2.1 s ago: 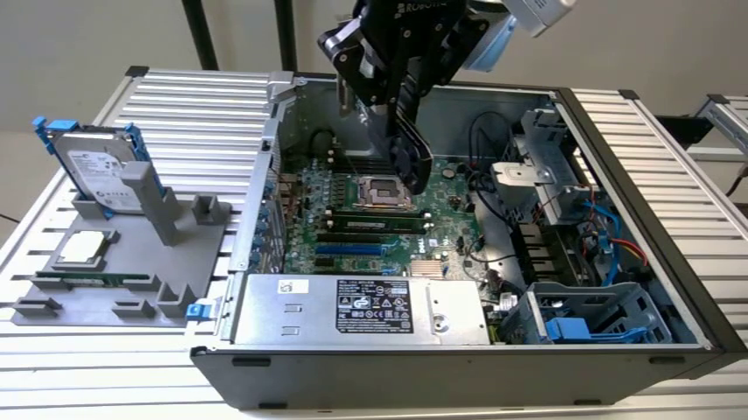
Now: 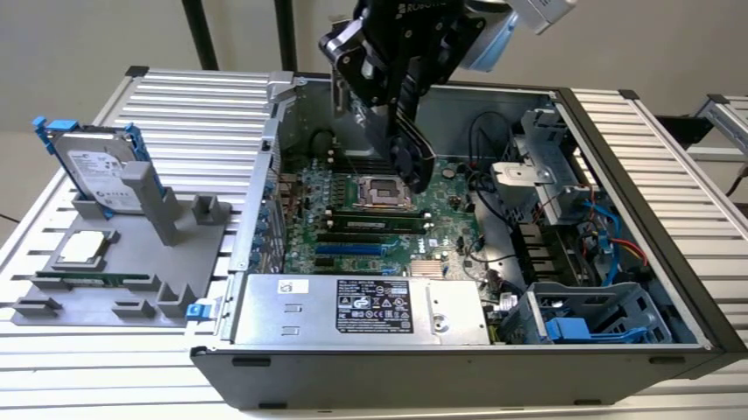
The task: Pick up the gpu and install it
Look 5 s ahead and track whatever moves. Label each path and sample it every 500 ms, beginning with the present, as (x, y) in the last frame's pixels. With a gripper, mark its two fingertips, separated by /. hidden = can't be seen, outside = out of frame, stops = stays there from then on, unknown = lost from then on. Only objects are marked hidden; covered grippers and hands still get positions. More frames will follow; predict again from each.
gripper: (398, 125)/(398, 125) (397, 125)/(397, 125) (399, 125)/(399, 125) (402, 125)/(402, 125) (404, 125)/(404, 125) (405, 125)/(405, 125) (405, 125)/(405, 125) (405, 125)/(405, 125) (407, 125)/(407, 125) (411, 125)/(411, 125) (414, 125)/(414, 125)

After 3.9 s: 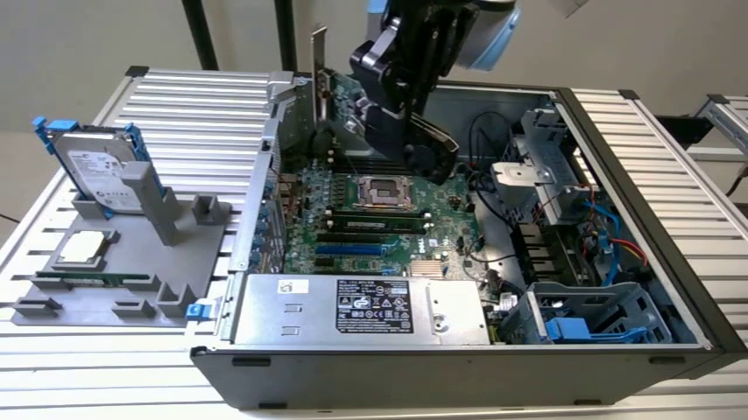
green graphics card with black cooler: (387, 121) (389, 122) (391, 123) (393, 124) (395, 124) (397, 125) stops
gripper: (406, 125)/(406, 125) (410, 125)/(410, 125) (414, 125)/(414, 125) (417, 125)/(417, 125) (420, 126)/(420, 126) (423, 126)/(423, 126) stops

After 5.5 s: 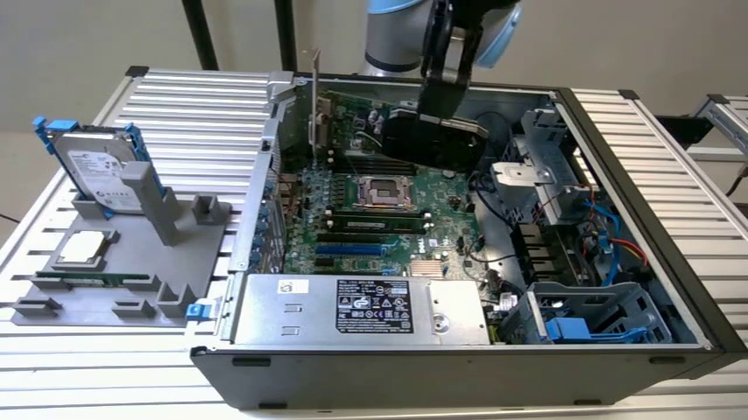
green graphics card with black cooler: (401, 129) (400, 131) (400, 133) (399, 134) (399, 136) (400, 139) (401, 141) (401, 144) (402, 146) stops
gripper: (428, 127)/(428, 127) (429, 127)/(429, 127) (429, 128)/(429, 128) (429, 128)/(429, 128) (428, 128)/(428, 128) (428, 128)/(428, 128) (429, 131)/(429, 131) (430, 137)/(430, 137) (432, 141)/(432, 141) stops

